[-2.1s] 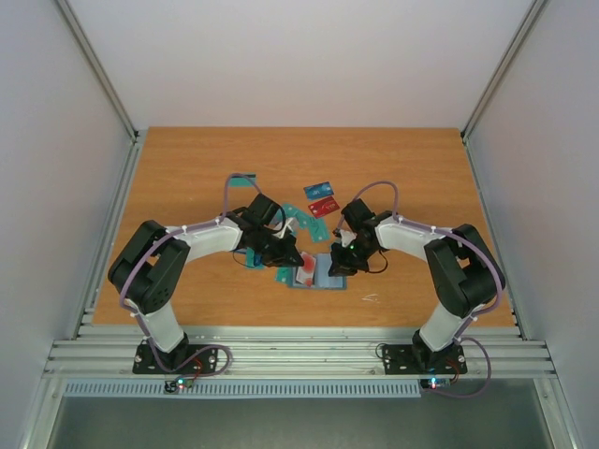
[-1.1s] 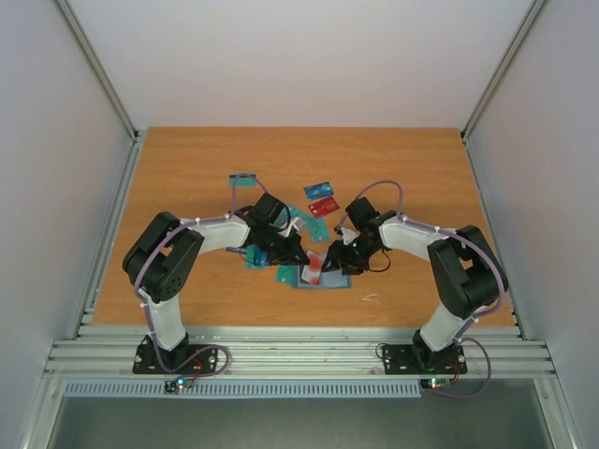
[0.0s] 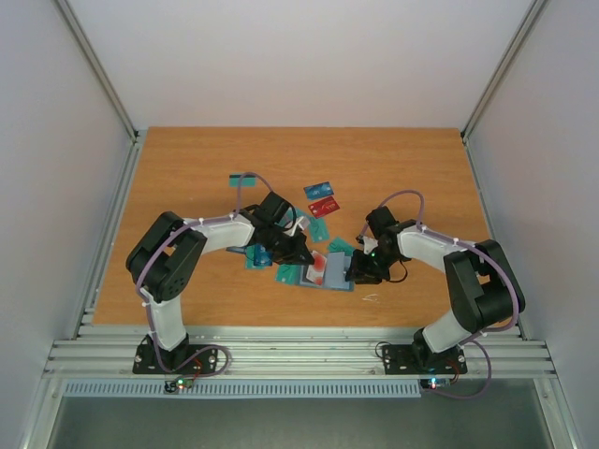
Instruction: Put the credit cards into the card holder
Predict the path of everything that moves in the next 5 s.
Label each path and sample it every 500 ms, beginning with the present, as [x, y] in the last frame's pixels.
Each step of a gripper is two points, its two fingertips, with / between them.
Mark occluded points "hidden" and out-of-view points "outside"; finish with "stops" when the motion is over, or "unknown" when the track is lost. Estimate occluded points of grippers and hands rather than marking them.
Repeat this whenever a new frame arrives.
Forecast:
red and white credit card: [316, 268] [319, 267] [321, 267] [324, 265] stops
robot's left gripper: [315, 262]/[315, 262] [318, 262]/[318, 262] [320, 262]/[320, 262] [322, 260]/[322, 260] [324, 259]/[324, 259] [326, 261]/[326, 261] [324, 267]/[330, 266] [320, 269]/[331, 268] [309, 266]/[326, 267] [292, 264]/[299, 265] [284, 262]/[288, 264]

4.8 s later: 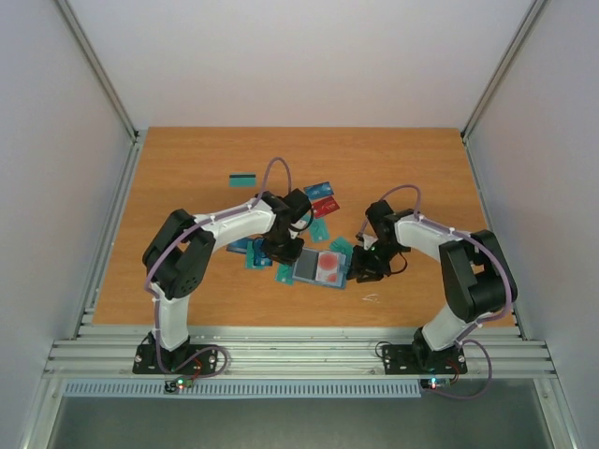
red and white credit card: [328, 268] [328, 268] [328, 268] [326, 267] [317, 265] [308, 264] stops
robot's left gripper: [288, 263]/[292, 264] [276, 264]/[281, 265] [277, 267]/[281, 268] [286, 269]/[290, 270] [288, 270]/[292, 270] [289, 270]/[293, 271] [289, 255]/[293, 256] [308, 254]/[312, 254] [308, 261]/[312, 262] stops
robot's right gripper: [347, 280]/[355, 279] [337, 268]/[346, 269] [331, 273]/[340, 274] [327, 271]/[335, 272] [311, 251]/[318, 252] [298, 250]/[305, 251] [335, 244]/[346, 242] [342, 270]/[356, 261] [338, 270]/[353, 259] [343, 267]/[358, 255] [353, 261]/[361, 254]

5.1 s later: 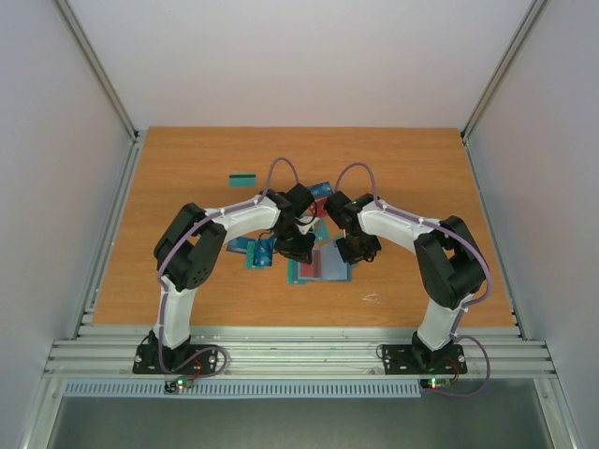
blue-grey card holder: [324, 263] [324, 263] [324, 264] [320, 265] [319, 265] [318, 265] [312, 265] [311, 265] [318, 266] stops
robot's left gripper: [308, 262]/[312, 263] [307, 262]/[311, 263] [288, 259]/[302, 260] [291, 262]/[306, 262] [289, 263]/[305, 263] [291, 262]/[306, 261] [287, 260]/[302, 259] [288, 255]/[303, 254] [307, 253]/[321, 253] [321, 259]/[332, 260] [327, 264]/[328, 264]
robot's right gripper: [355, 263]/[362, 257] [358, 262]/[359, 262] [351, 260]/[352, 259] [348, 264]/[348, 264] [346, 265]/[347, 265] [343, 266]/[344, 265] [338, 267]/[338, 267] [330, 268]/[331, 268] [330, 268]/[331, 268] [335, 268]/[336, 268] [340, 267]/[340, 266]

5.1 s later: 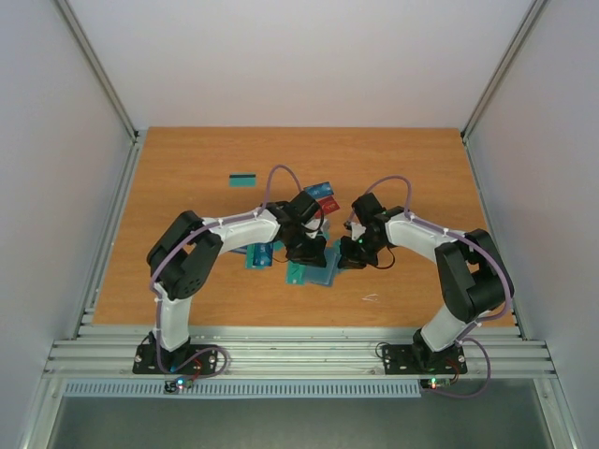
blue-grey card holder: [321, 267] [317, 267] [313, 266] stops
robot's left gripper: [326, 265]/[327, 265] [325, 268]/[325, 268] [326, 269]/[327, 269] [313, 257]/[317, 258] [307, 267]/[309, 267] [308, 267]/[310, 268] [304, 266]/[306, 266] [300, 266]/[302, 266] [302, 263]/[305, 264] stops
robot's right gripper: [339, 267]/[339, 267] [332, 265]/[332, 265] [324, 263]/[324, 264] [322, 263]/[323, 263] [318, 260]/[320, 260] [309, 257]/[316, 256] [312, 260]/[315, 259] [315, 260]/[315, 260] [319, 259]/[320, 258] [318, 256]/[327, 253] [314, 261]/[321, 257]

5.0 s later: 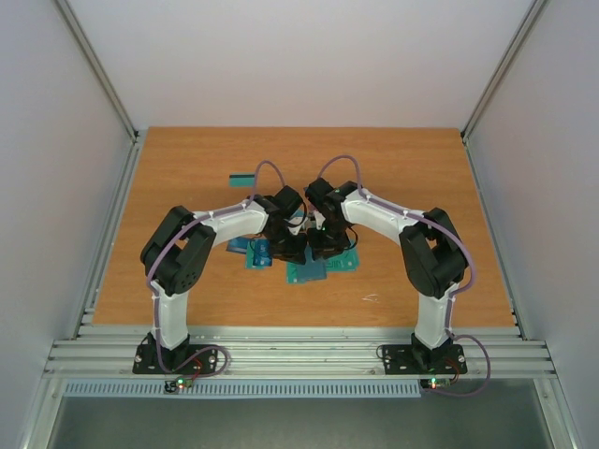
robot's right gripper: [314, 261]/[321, 257] [321, 257]/[321, 257] [319, 257]/[319, 257] [312, 257]/[312, 257] [310, 256]/[310, 256] [310, 257]/[310, 257] [313, 262]/[313, 262] stops

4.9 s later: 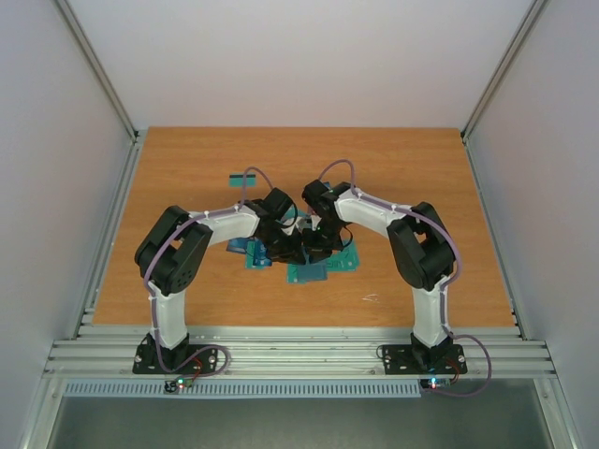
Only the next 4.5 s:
robot's left gripper: [306, 263]/[306, 263] [305, 263]/[306, 263] [303, 251]/[307, 251] [279, 207]/[305, 210] [205, 197]/[243, 204] [177, 215]/[217, 223] [175, 237]/[212, 242] [175, 229]/[211, 233] [165, 217]/[199, 216] [175, 206]/[206, 205]
robot's right gripper: [310, 263]/[310, 263] [309, 262]/[311, 262] [307, 248]/[315, 246] [316, 212]/[344, 198] [382, 190]/[420, 177] [396, 207]/[435, 194] [392, 240]/[425, 227] [398, 238]/[431, 228] [399, 218]/[432, 210] [392, 210]/[423, 202]

